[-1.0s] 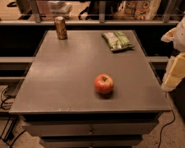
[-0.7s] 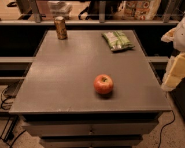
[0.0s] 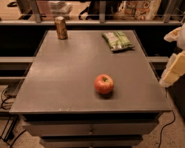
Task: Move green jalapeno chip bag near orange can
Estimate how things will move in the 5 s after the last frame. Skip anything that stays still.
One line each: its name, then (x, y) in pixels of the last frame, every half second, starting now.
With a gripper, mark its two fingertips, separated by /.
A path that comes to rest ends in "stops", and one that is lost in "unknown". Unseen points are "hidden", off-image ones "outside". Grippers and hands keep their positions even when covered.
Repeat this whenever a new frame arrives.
robot gripper: (163, 84)/(165, 38) (153, 72)/(158, 33) (142, 60)/(151, 27) (136, 52)/(147, 22) (129, 49)/(143, 22) (121, 47)/(136, 22) (115, 44)/(131, 23) (112, 42)/(128, 24) (114, 43)/(128, 28) (112, 45)/(126, 31) (112, 45)/(121, 35)

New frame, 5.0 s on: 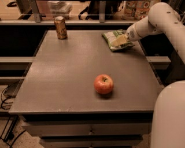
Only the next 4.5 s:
green jalapeno chip bag: (118, 40) (119, 37) (119, 36) (110, 30) (108, 28) (103, 30) (94, 32) (84, 34) (75, 34) (72, 35)
orange can: (61, 28) (61, 28) (61, 28) (61, 28) (61, 28) (61, 28) (61, 28) (60, 27) (58, 26) (58, 25)
robot gripper: (112, 45)/(121, 35) (114, 40)/(120, 33) (115, 38)/(119, 33) (107, 32)/(112, 27) (105, 30)/(110, 25) (100, 32)/(105, 27) (91, 34)/(96, 29) (82, 35)/(86, 30) (73, 35)/(77, 30) (70, 37)/(74, 32)

